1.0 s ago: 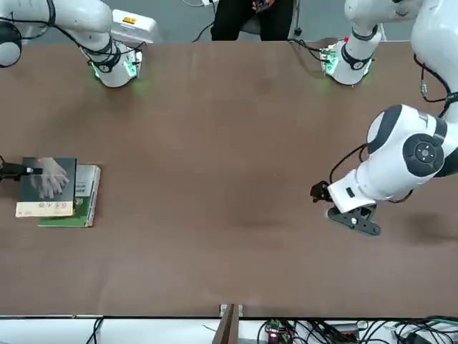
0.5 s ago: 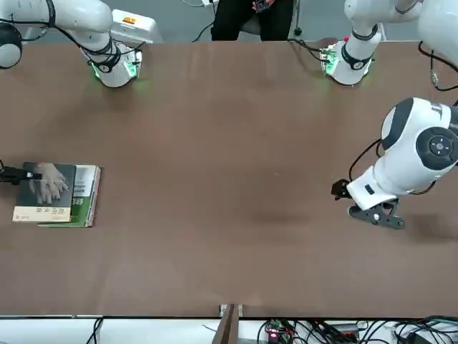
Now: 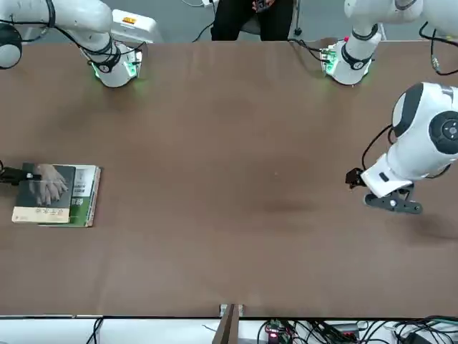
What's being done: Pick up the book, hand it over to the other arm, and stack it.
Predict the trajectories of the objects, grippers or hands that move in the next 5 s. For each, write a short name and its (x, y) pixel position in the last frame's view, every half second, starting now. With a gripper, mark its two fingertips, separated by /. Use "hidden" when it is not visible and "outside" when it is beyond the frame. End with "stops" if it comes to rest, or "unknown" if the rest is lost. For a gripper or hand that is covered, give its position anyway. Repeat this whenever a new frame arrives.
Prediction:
dark book with hands on cover: (45, 193) (47, 193) (49, 194) (54, 196) (58, 197) (60, 198) stops
left gripper: (41, 177)/(39, 181) (44, 176)/(43, 180) (47, 178)/(46, 182) (52, 180)/(50, 183) (56, 182)/(54, 185) (57, 181)/(55, 185) (57, 180)/(54, 185) (57, 180)/(54, 185) (52, 179)/(49, 185) (38, 177)/(39, 184) (30, 179)/(29, 186)
right gripper: (346, 180)/(351, 188) (360, 169)/(365, 177) (372, 151)/(376, 159) (385, 130)/(389, 139) (399, 108)/(401, 118) stops

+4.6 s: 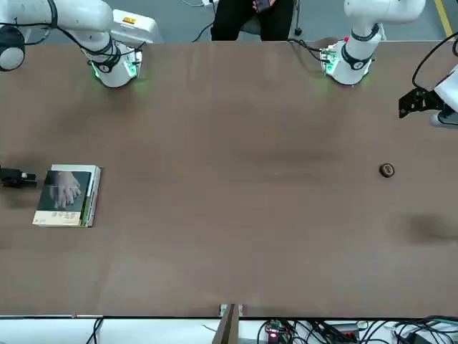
left gripper: (36, 176)/(37, 184) (29, 180)/(27, 186) (22, 183)/(17, 189) (29, 188)/(24, 194) (39, 195)/(35, 199) (49, 201)/(46, 205) (50, 195)/(48, 199) (38, 183)/(36, 188) (28, 172)/(26, 177) (30, 165)/(27, 171) (30, 158)/(27, 164)
right gripper: (399, 108)/(400, 118) (399, 109)/(401, 118) (400, 109)/(401, 118) (402, 109)/(403, 119) (404, 109)/(406, 119) (407, 110)/(408, 120) stops

